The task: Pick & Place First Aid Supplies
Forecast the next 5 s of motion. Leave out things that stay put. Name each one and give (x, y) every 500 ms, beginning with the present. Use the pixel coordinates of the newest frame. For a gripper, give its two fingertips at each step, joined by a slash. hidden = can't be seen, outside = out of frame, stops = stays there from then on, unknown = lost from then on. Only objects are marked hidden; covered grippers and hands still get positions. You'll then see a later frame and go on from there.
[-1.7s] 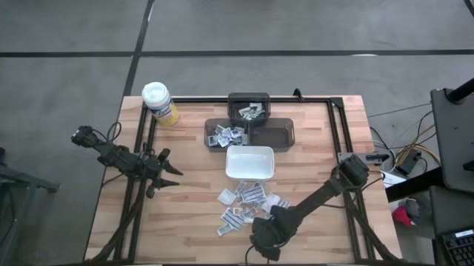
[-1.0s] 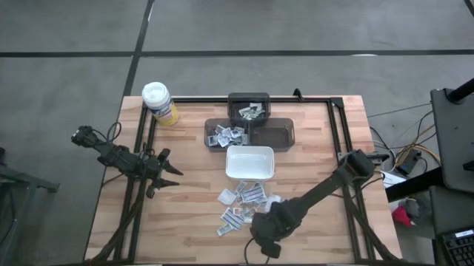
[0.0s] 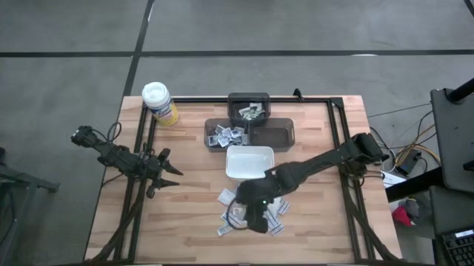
small white wipe packet: (236, 211) hidden hidden (221, 140) hidden hidden (235, 133) (235, 133) (235, 133) (235, 133) hidden
robot's right gripper: (246, 219)/(246, 219) (217, 196)/(217, 196) (212, 149)/(212, 149) (227, 130)/(227, 130) (236, 120)/(236, 120) (237, 120)/(237, 120) (236, 132)/(236, 132) (235, 133)/(235, 133) (235, 135)/(235, 132) (229, 129)/(230, 124) (241, 154)/(241, 152)

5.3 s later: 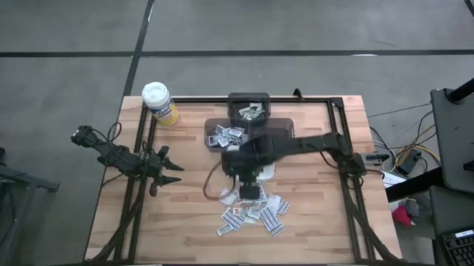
robot's right gripper: (243, 178)/(243, 177) (259, 199)/(259, 199) (270, 202)/(270, 202) (282, 197)/(282, 197) (267, 204)/(267, 204) (257, 216)/(257, 216) (260, 217)/(260, 216) (257, 212)/(259, 208) stops

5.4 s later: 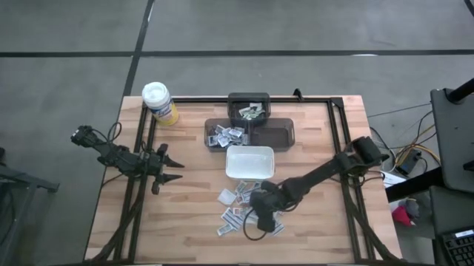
small white wipe packet: (253, 214) (252, 216) (251, 216) (250, 217) (250, 218) (245, 215) (240, 212) (231, 181) (220, 134) (217, 107) (225, 123)
robot's right gripper: (256, 214)/(257, 207) (255, 215)/(256, 209) (256, 215)/(257, 212) (257, 214)/(257, 214) (256, 214)/(256, 214) (259, 221)/(259, 221) (240, 207)/(240, 207) (240, 196)/(240, 196) (216, 126)/(216, 126) (222, 104)/(222, 104) (230, 124)/(230, 124)

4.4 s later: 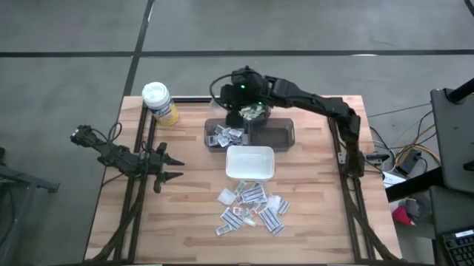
small white wipe packet: (216, 103) (224, 122) (226, 127) (227, 133) (228, 134) stops
robot's right gripper: (221, 102)/(221, 102) (229, 121)/(229, 121) (233, 132)/(233, 132) (235, 133)/(235, 133) (235, 134)/(235, 133) (235, 129)/(235, 125) (245, 145)/(245, 141) (262, 164)/(262, 162) (276, 182)/(275, 181) (273, 198)/(272, 197) (270, 202)/(270, 201)

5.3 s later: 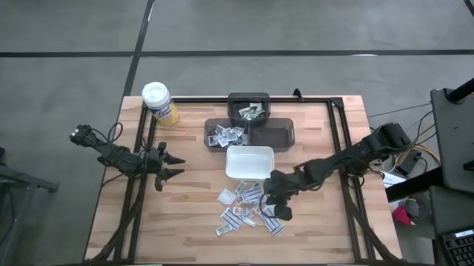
robot's right gripper: (266, 204)/(266, 203) (266, 204)/(266, 203) (266, 204)/(266, 203) (262, 205)/(263, 201) (262, 203)/(262, 199) (258, 203)/(258, 200) (276, 207)/(277, 203) (286, 208)/(287, 204) (287, 208)/(289, 203) (288, 206)/(289, 204) (290, 204)/(290, 204)

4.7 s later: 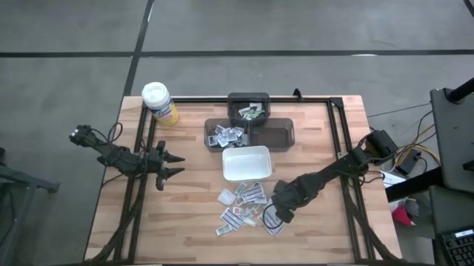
blue-striped bandage packet: hidden hidden (279, 208) (276, 206) (262, 189) (253, 166) (250, 163) (255, 162) (251, 146) (264, 130) (274, 124)
robot's right gripper: (289, 205)/(289, 205) (294, 204)/(294, 204) (303, 199)/(303, 199) (288, 204)/(288, 204) (271, 193)/(271, 193) (261, 165)/(261, 165) (254, 165)/(254, 165) (258, 165)/(258, 165) (256, 150)/(256, 150) (271, 129)/(272, 129) (285, 125)/(285, 125)

